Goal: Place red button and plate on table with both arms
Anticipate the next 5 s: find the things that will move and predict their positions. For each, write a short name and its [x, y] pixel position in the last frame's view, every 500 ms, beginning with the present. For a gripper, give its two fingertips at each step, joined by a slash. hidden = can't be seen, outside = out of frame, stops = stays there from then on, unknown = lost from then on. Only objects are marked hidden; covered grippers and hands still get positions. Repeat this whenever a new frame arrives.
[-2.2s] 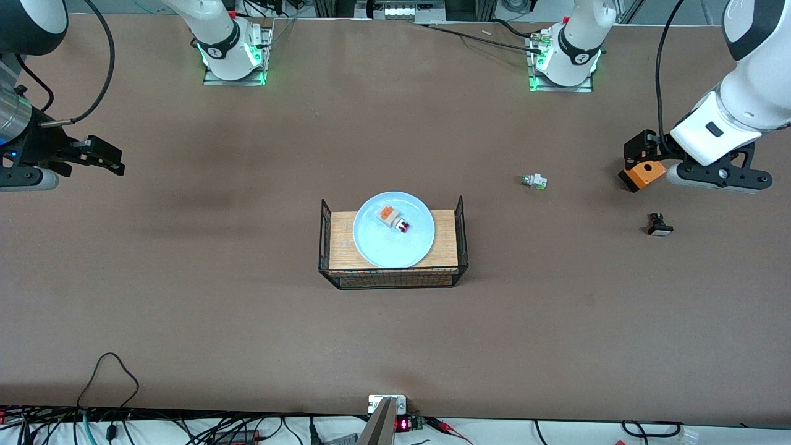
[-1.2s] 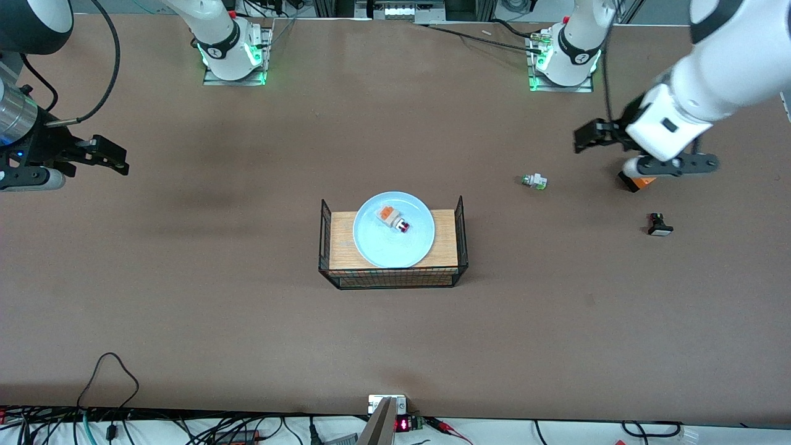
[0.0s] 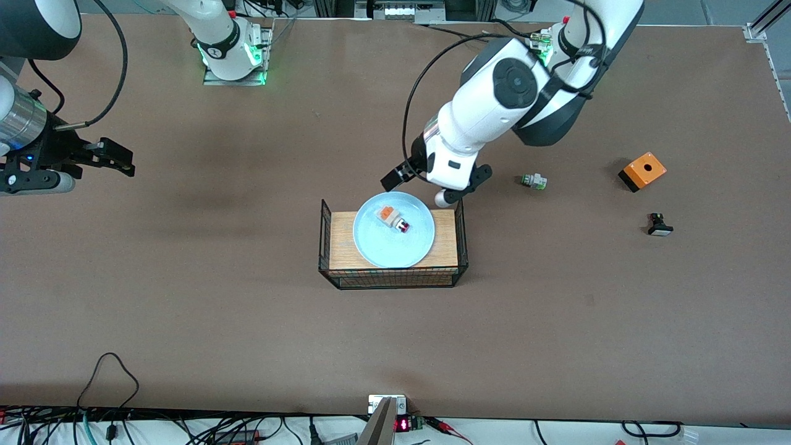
red push button with white and orange body: [394, 219] [394, 219] [394, 219] [394, 218] [396, 212] [421, 211] [499, 225] [576, 239] [593, 238] [583, 233] [581, 231]
left gripper: [135, 167]/[134, 176] [133, 167]/[131, 176] [130, 168]/[129, 176] [131, 166]/[130, 175] [133, 164]/[132, 172] [158, 165]/[157, 173] [247, 177]/[243, 184] [335, 189]/[330, 194] [376, 204]/[370, 209] [381, 210]/[376, 216] [381, 209]/[376, 214]
right gripper: [382, 182]/[387, 190] [379, 203]/[385, 212] [385, 215]/[390, 223] [392, 213]/[389, 222] [395, 209]/[390, 220] [418, 208]/[413, 219] [495, 220]/[493, 232] [573, 232]/[573, 244] [589, 232]/[593, 241] [578, 229]/[586, 236] [591, 219]/[598, 226]

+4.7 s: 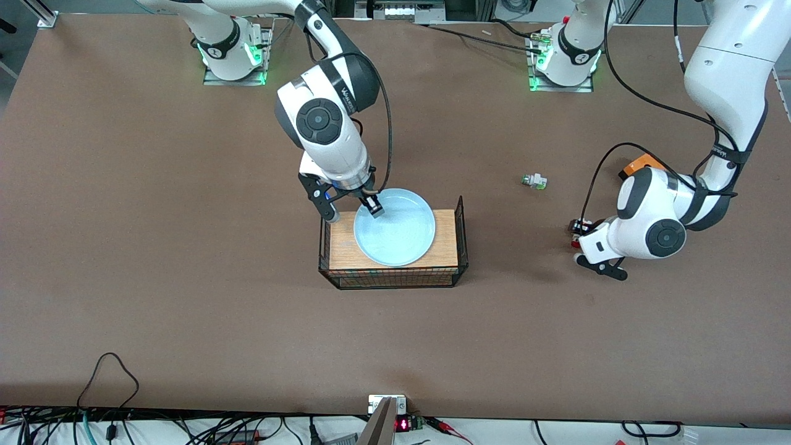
light blue plate: [394, 229] [393, 229] [391, 230] [379, 223] [357, 210] [328, 203] [245, 218] [223, 219] [220, 216] [216, 213] [215, 211]
left gripper: [381, 210]/[376, 215] [381, 208]/[376, 213] [381, 206]/[376, 211] [365, 196]/[360, 201] [335, 178]/[331, 184] [299, 166]/[294, 173] [207, 197]/[204, 204] [187, 208]/[185, 214] [186, 207]/[184, 213] [185, 207]/[183, 212] [176, 203]/[175, 209]
right gripper: [576, 229]/[585, 235] [600, 213]/[607, 221] [624, 196]/[629, 207] [640, 182]/[643, 194] [648, 170]/[651, 182] [655, 159]/[658, 171] [659, 159]/[661, 171] [657, 158]/[659, 169] [656, 156]/[658, 166] [654, 153]/[657, 163] [654, 149]/[657, 159]

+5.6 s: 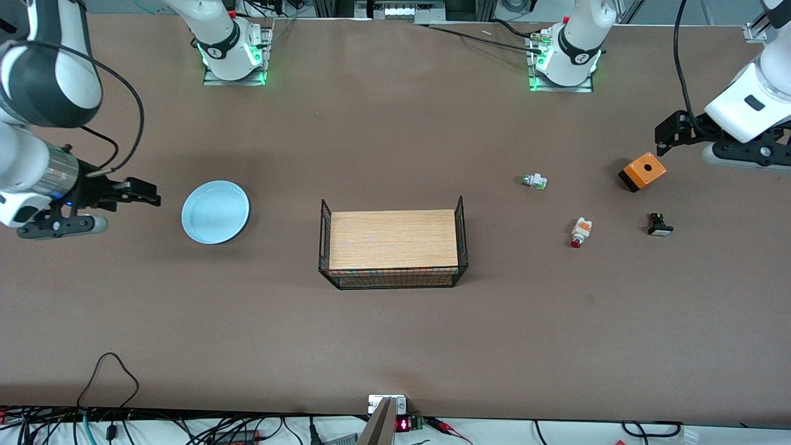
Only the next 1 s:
left gripper: [161, 198]/[159, 205] [131, 182]/[130, 191] [124, 171]/[123, 179]
right gripper: [655, 145]/[658, 155] [678, 135]/[680, 145] [680, 134]/[682, 143]

